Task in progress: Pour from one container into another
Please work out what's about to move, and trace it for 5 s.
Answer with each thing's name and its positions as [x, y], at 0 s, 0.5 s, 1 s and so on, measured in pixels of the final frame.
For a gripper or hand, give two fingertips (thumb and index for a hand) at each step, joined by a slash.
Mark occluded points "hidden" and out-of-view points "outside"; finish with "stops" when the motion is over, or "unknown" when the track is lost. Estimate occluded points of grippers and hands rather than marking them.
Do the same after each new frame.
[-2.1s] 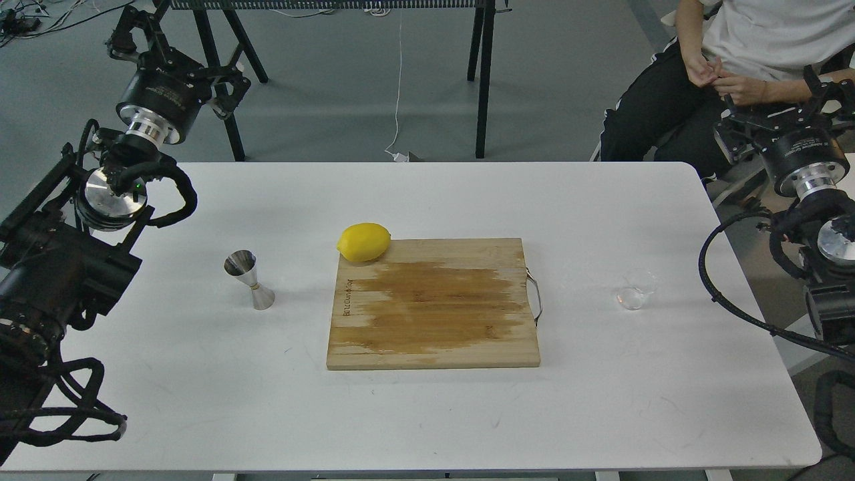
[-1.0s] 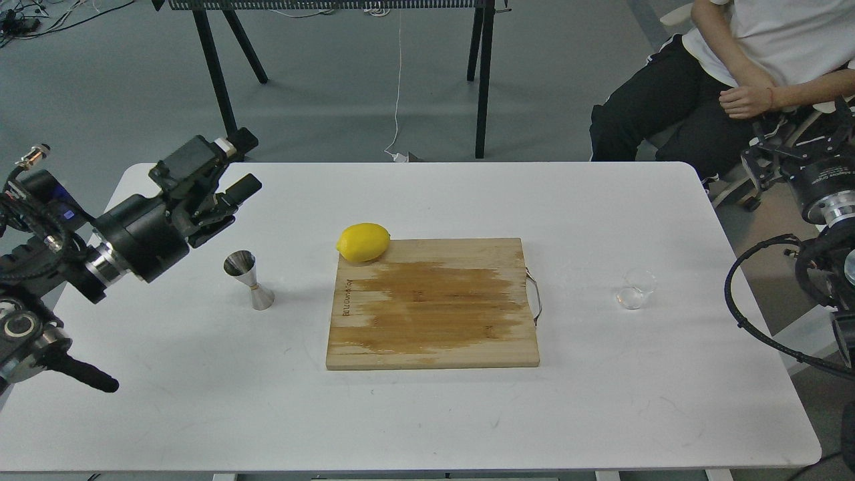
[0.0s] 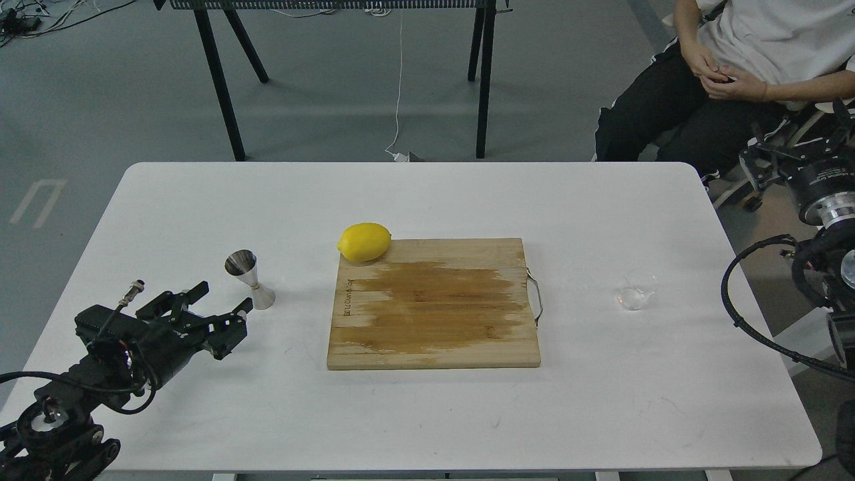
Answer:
steel jigger: [248, 279] [248, 279] [249, 273] [265, 237] [388, 204] [454, 253] [435, 261] [437, 267] [436, 271] stops
hand on the left: [715, 64]/[727, 79] [740, 52]/[746, 69] [787, 4]/[798, 11] [761, 3]/[772, 12] [759, 11]/[769, 21] [717, 74]/[713, 89] [727, 69]/[723, 83] stops
hand on the right: [721, 69]/[701, 79] [734, 45]/[716, 53] [812, 16]/[828, 2] [783, 14]/[783, 1] [757, 23]/[746, 16] [712, 83]/[700, 92] [716, 75]/[697, 85] stops
robot's left gripper: [253, 304]/[213, 287] [275, 286]/[243, 274] [261, 274]/[254, 272] [276, 226]/[272, 225] [419, 212]/[417, 211] [463, 260]/[462, 259] [443, 264]/[439, 261] [456, 278]/[441, 265] [472, 290]/[445, 265] [451, 289]/[423, 261] [400, 284]/[370, 256]
robot's right gripper: [840, 99]/[764, 122] [853, 94]/[774, 116] outside/[790, 107] outside/[805, 102] outside/[836, 99] outside/[838, 106] outside/[831, 107] stops

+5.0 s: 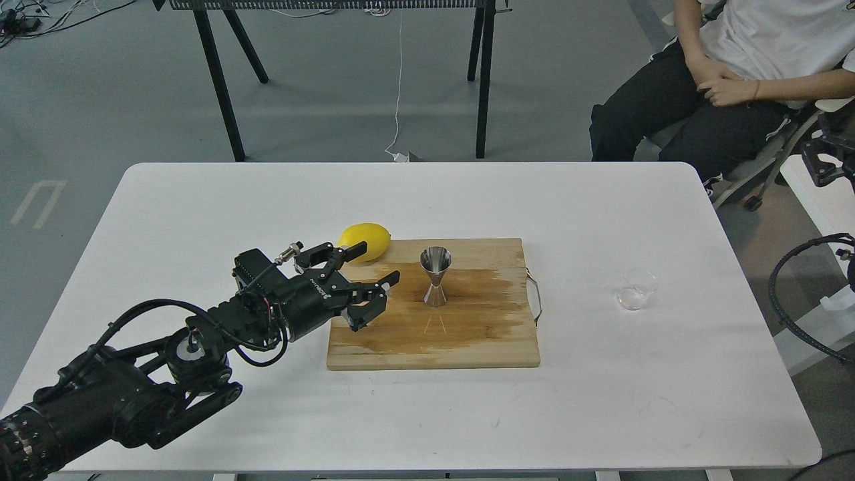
small clear glass cup: [635, 291] [635, 291] [635, 291] [635, 291] [635, 291] [635, 291] [635, 291] [635, 291] [634, 291] [632, 288] [628, 265]
robot's left gripper: [399, 282]/[369, 253] [342, 136]/[321, 152] [176, 47]/[235, 94] [171, 56]/[231, 101] [169, 61]/[229, 106] [172, 67]/[231, 111] [171, 68]/[230, 112] [170, 66]/[230, 110] [169, 66]/[229, 110] [164, 62]/[224, 107] [161, 61]/[221, 106]
robot's right gripper: outside/[832, 111] outside/[788, 141] [793, 199]/[724, 218] [730, 280]/[674, 286] [698, 288]/[645, 298] [674, 290]/[626, 295] [665, 279]/[623, 283] [655, 279]/[616, 283] [654, 282]/[618, 286] [642, 289]/[620, 292] [638, 258]/[618, 262]

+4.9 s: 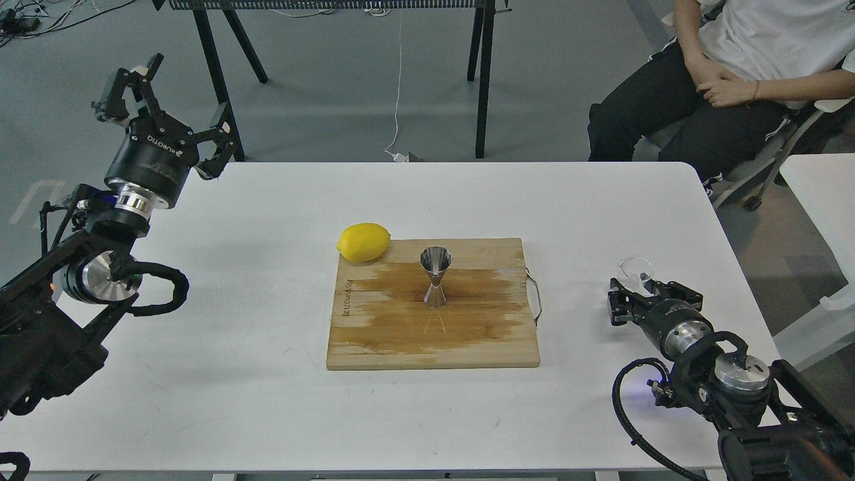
small clear glass cup: [635, 278] [596, 195] [490, 204] [462, 215] [450, 219] [448, 222] stops
robot's left gripper: [162, 62]/[222, 106] [155, 56]/[217, 101] [149, 55]/[211, 100] [146, 55]/[209, 100] stops
robot's right gripper: [640, 273]/[620, 276] [606, 188]/[585, 199] [495, 193]/[481, 211] [473, 202]/[465, 222] [463, 197]/[457, 218] [458, 197]/[456, 218] [451, 200]/[451, 221] [456, 194]/[456, 214] stops

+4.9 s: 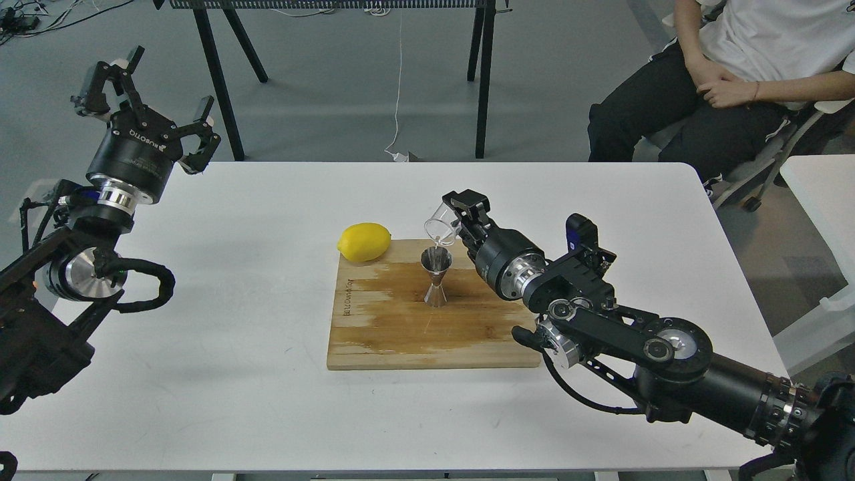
small clear glass cup: [445, 224] [441, 228] [440, 231] [439, 233] [442, 231] [467, 213] [530, 223] [605, 258] [628, 285] stops
robot's left gripper: [142, 54]/[205, 100] [142, 55]/[205, 100] [142, 57]/[205, 101] [138, 55]/[202, 100] [138, 58]/[201, 103] [136, 57]/[200, 102] [123, 48]/[190, 93] [128, 49]/[194, 94] [122, 55]/[190, 97] stops
robot's right gripper: [451, 196]/[456, 214] [445, 200]/[452, 217] [440, 202]/[450, 217] [434, 207]/[446, 220] [437, 207]/[449, 218] [477, 180]/[480, 201] [548, 204]/[534, 227] [630, 253]/[609, 264] [635, 282]/[612, 289] [637, 287]/[608, 295] [638, 288]/[610, 296]

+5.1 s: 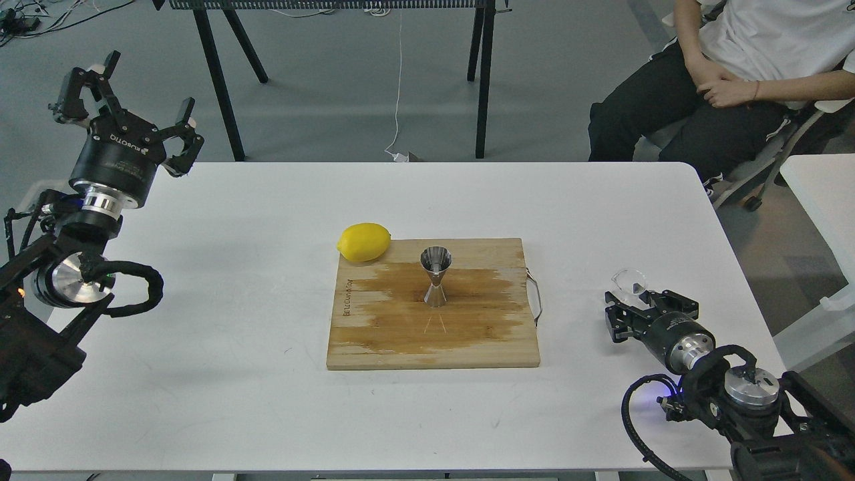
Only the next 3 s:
robot's right gripper: [638, 287]/[612, 294] [646, 285]/[609, 295] [639, 285]/[613, 292] [647, 285]/[611, 294] [659, 278]/[611, 291] [688, 185]/[633, 206] [736, 31]/[661, 70]

